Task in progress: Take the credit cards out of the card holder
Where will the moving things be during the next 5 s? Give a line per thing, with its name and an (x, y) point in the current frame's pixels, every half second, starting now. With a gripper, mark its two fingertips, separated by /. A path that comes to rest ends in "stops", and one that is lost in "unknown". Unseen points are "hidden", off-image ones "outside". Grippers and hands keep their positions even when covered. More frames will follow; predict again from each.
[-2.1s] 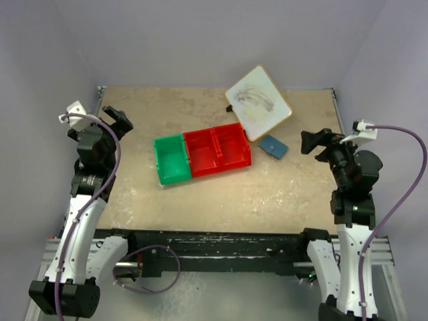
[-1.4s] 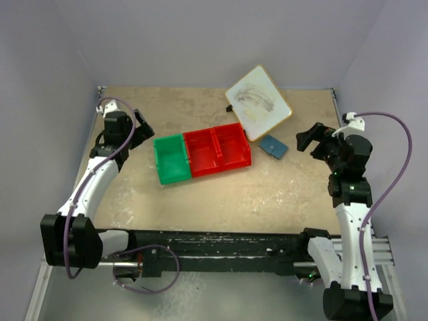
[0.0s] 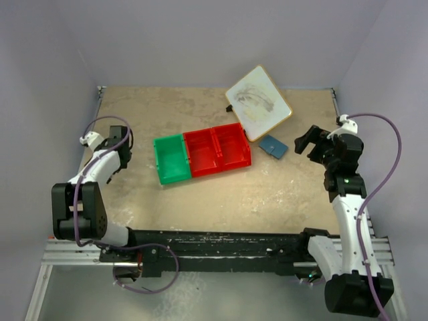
blue card holder: (273, 146) (273, 146) (273, 146) (273, 146) (273, 146) (273, 146) (271, 151) (268, 164) (266, 175) (260, 186) (258, 187)
robot's left gripper: (103, 178)/(118, 159) (115, 175)/(130, 156) (103, 188)/(116, 169) (95, 191)/(104, 170) (96, 187)/(105, 166) (98, 160)/(110, 138) (119, 147)/(132, 130) (131, 138)/(150, 126) (145, 141)/(165, 134) (181, 173)/(197, 173) (223, 185)/(242, 191)
robot's right gripper: (297, 140)/(318, 147) (296, 140)/(317, 147) (291, 144)/(311, 152) (288, 148)/(307, 156) (287, 140)/(306, 147) (276, 135)/(290, 139) (269, 141)/(280, 143) (266, 161)/(277, 164) (265, 159)/(277, 161) (261, 177)/(269, 180) (261, 180)/(267, 182)

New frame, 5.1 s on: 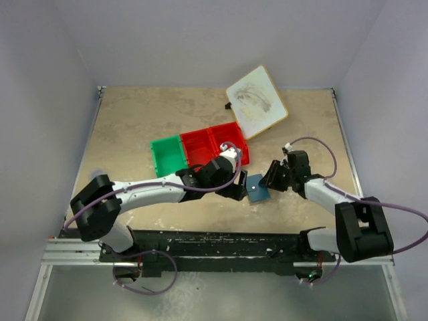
blue card holder: (257, 188) (240, 199) (229, 205) (229, 205) (229, 204) (228, 203) (226, 202) (224, 203) stops
robot's left gripper: (228, 186)/(246, 193) (223, 187)/(239, 191) (211, 199)/(224, 204) (221, 200)/(231, 205) (220, 200)/(227, 204) (221, 200)/(223, 201) (217, 201)/(219, 202) (218, 201)/(220, 202) (221, 195)/(222, 195) (207, 199)/(218, 204) (216, 201)/(221, 204)
robot's right gripper: (259, 183)/(265, 185) (241, 195)/(245, 195) (231, 197)/(235, 198) (231, 196)/(235, 197) (231, 196)/(235, 197) (230, 195)/(234, 197) (228, 196)/(233, 197) (227, 200)/(229, 200) stops

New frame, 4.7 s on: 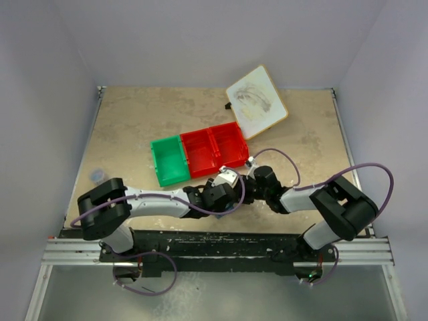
robot's left gripper: (211, 198)/(221, 204) (217, 202)/(219, 203) (216, 208)/(217, 208) (214, 208)/(215, 208) (192, 204)/(202, 206) (188, 201)/(202, 199) (196, 204)/(213, 200) (201, 207)/(207, 205) (192, 213)/(196, 212) (195, 215)/(200, 213) (196, 213)/(197, 212)
robot's right gripper: (225, 199)/(227, 199) (225, 199)/(227, 199) (224, 199)/(225, 200) (224, 198)/(227, 198) (228, 188)/(233, 188) (220, 195)/(224, 194) (230, 193)/(235, 193) (236, 195)/(241, 196) (232, 196)/(238, 197) (231, 196)/(236, 197) (227, 196)/(233, 195)

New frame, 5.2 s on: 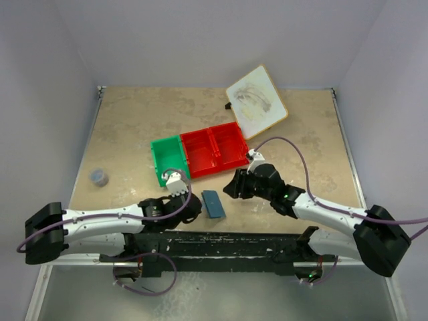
blue card holder: (213, 204) (219, 201) (207, 207) (201, 208) (208, 206) (217, 205) (217, 204) (216, 201) stops
robot's left gripper: (199, 204)/(201, 204) (211, 197)/(212, 197) (180, 210)/(181, 209) (173, 210)/(174, 210) (182, 207)/(183, 207) (194, 206)/(195, 205) stops
robot's right gripper: (224, 189)/(232, 188) (228, 186)/(242, 186) (218, 190)/(227, 190) (205, 195)/(211, 195) (209, 203)/(215, 204) (224, 198)/(231, 200) (226, 206)/(232, 207) (219, 196)/(226, 198) (216, 197)/(224, 197) (206, 193)/(213, 193) (216, 193)/(225, 194)

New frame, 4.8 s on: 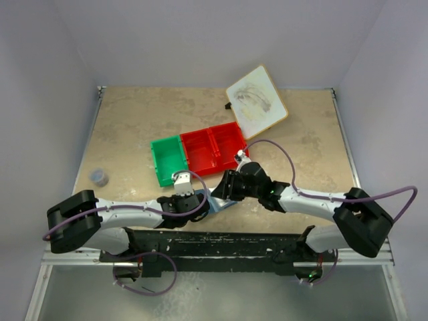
robot's right gripper: (212, 194)/(220, 195) (216, 197)/(226, 199) (219, 196)/(229, 198) (219, 196)/(229, 198) (217, 196)/(227, 198) (217, 195)/(228, 197) (213, 195)/(223, 196) (210, 192)/(219, 192) (213, 191)/(225, 192) (211, 192)/(223, 193) (207, 191)/(219, 192)

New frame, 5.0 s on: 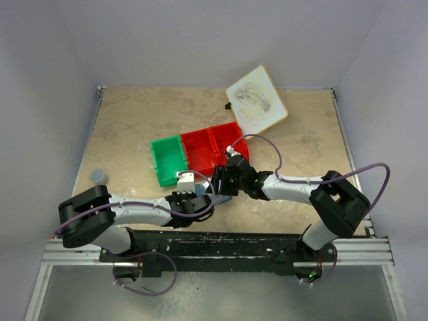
robot's left gripper: (187, 202)/(189, 202) (187, 202)/(189, 202) (186, 202)/(187, 202) (183, 204)/(188, 203) (175, 203)/(183, 200) (193, 188)/(196, 187) (199, 195)/(200, 194) (201, 195)/(202, 195) (205, 182)/(206, 182) (208, 189)/(209, 189) (198, 197)/(199, 197)
robot's right gripper: (207, 191)/(218, 192) (199, 194)/(208, 194) (190, 195)/(197, 195) (191, 195)/(198, 195) (196, 196)/(200, 196) (203, 192)/(204, 192) (204, 191)/(205, 191) (207, 191)/(208, 191) (207, 192)/(208, 192) (207, 192)/(208, 192) (205, 188)/(208, 188)

